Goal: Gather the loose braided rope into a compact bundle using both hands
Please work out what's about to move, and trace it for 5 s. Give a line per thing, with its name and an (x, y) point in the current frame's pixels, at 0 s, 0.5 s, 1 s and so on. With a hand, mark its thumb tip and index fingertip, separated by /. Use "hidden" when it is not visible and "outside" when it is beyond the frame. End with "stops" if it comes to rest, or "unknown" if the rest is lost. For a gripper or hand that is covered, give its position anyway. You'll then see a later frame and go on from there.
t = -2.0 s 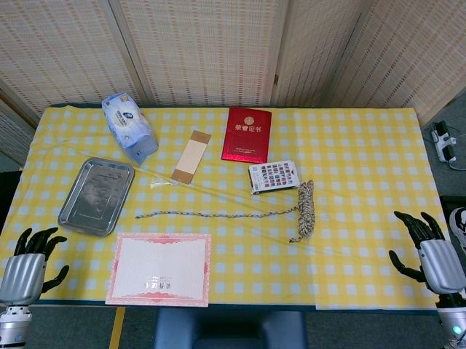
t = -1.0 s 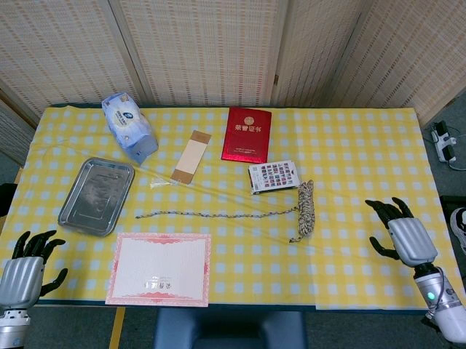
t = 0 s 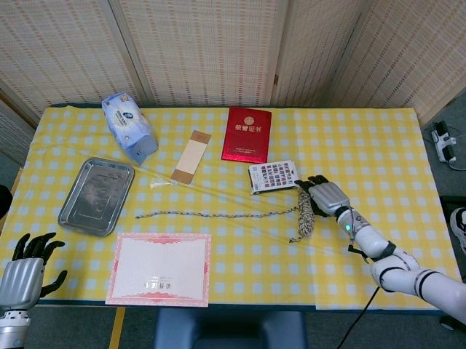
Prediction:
braided rope bundle: (277, 212) (277, 212) (285, 218) (290, 218) (290, 218) (289, 218) (286, 217) (287, 217) (282, 217) (271, 212) (269, 212)
left robot hand: (66, 271)/(64, 244) (65, 272)/(63, 244) (66, 272)/(65, 244) (67, 272)/(66, 245) (65, 273)/(64, 246) (65, 273)/(63, 246) (68, 271)/(67, 244) (85, 256)/(87, 229) (140, 235)/(146, 218) (169, 222)/(173, 210) (168, 214)/(171, 205)
right robot hand: (312, 204)/(295, 182) (310, 202)/(297, 186) (334, 221)/(319, 198) (337, 230)/(326, 197) (327, 229)/(318, 204) (324, 227)/(317, 209) (321, 226)/(316, 211) (322, 225)/(317, 212) (317, 224)/(312, 210) (308, 217)/(303, 203) (306, 216)/(300, 202)

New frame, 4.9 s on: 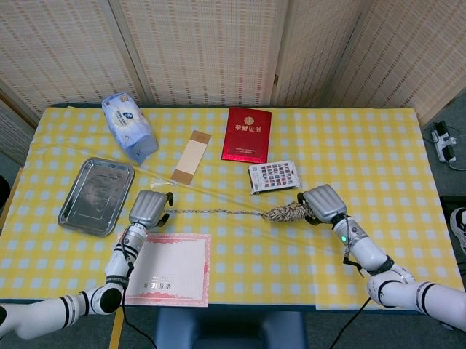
braided rope bundle: (269, 212) (269, 212) (270, 212) (271, 212) (272, 212) (270, 210) (255, 219) (239, 219) (231, 211) (226, 207) (224, 193)
left robot hand: (168, 214)/(171, 204) (170, 214)/(171, 209) (170, 213)/(171, 209) (170, 213)/(171, 210) (170, 213)/(171, 210) (166, 207)/(167, 204) (165, 195)/(166, 191) (164, 174)/(165, 170) (161, 160)/(162, 156) (155, 156)/(157, 152) (151, 165)/(152, 160)
right robot hand: (306, 216)/(300, 202) (306, 216)/(300, 203) (307, 216)/(302, 203) (307, 216)/(302, 203) (308, 217)/(303, 204) (304, 216)/(299, 202) (284, 229)/(278, 213) (268, 234)/(262, 218) (261, 227)/(254, 211) (252, 221)/(247, 206) (248, 205)/(246, 189)

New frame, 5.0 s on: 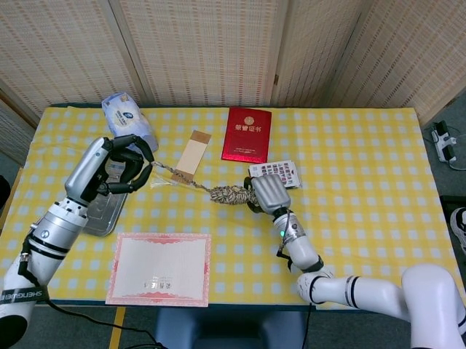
braided rope bundle: (224, 192) (231, 170) (231, 162) (228, 161) (222, 180) (214, 216) (210, 231) (206, 219) (199, 224) (194, 229) (199, 205)
left robot hand: (151, 166)/(152, 161) (161, 202)/(163, 197) (176, 230)/(179, 226) (181, 240)/(183, 236) (170, 225)/(172, 221) (156, 197)/(158, 193) (150, 174)/(152, 170) (154, 180)/(156, 176) (164, 187)/(166, 183) (176, 191)/(177, 187) (183, 209)/(184, 205)
right robot hand: (248, 203)/(246, 188) (248, 175)/(250, 158) (242, 162)/(245, 145) (235, 162)/(239, 144) (231, 186)/(231, 166) (226, 226)/(222, 206) (226, 243)/(220, 225) (223, 230)/(219, 212) (213, 233)/(209, 215) (206, 237)/(202, 220) (209, 215)/(208, 197)

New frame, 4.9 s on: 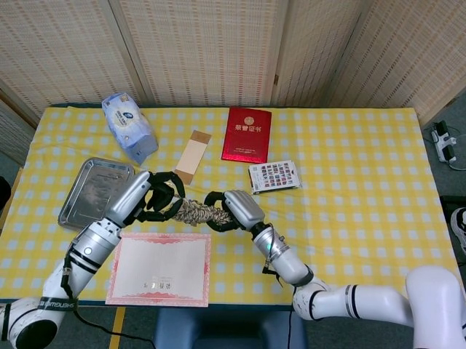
braided rope bundle: (198, 213) (203, 184) (204, 186) (201, 217) (200, 231) (199, 227) (195, 207) (191, 196) (192, 190) (207, 186) (224, 190)
left robot hand: (181, 201)/(183, 196) (186, 233)/(189, 229) (178, 222)/(180, 218) (171, 207)/(172, 204) (171, 200)/(173, 197) (173, 201)/(175, 197) (175, 208)/(177, 203) (174, 209)/(177, 202) (171, 208)/(176, 192) (154, 200)/(155, 162) (117, 193)/(113, 152)
right robot hand: (208, 222)/(206, 204) (211, 194)/(214, 176) (210, 199)/(213, 179) (212, 227)/(210, 208) (213, 240)/(209, 222) (211, 236)/(208, 218) (203, 217)/(205, 199) (199, 207)/(201, 189) (201, 202)/(205, 183) (216, 197)/(219, 179) (234, 200)/(237, 182)

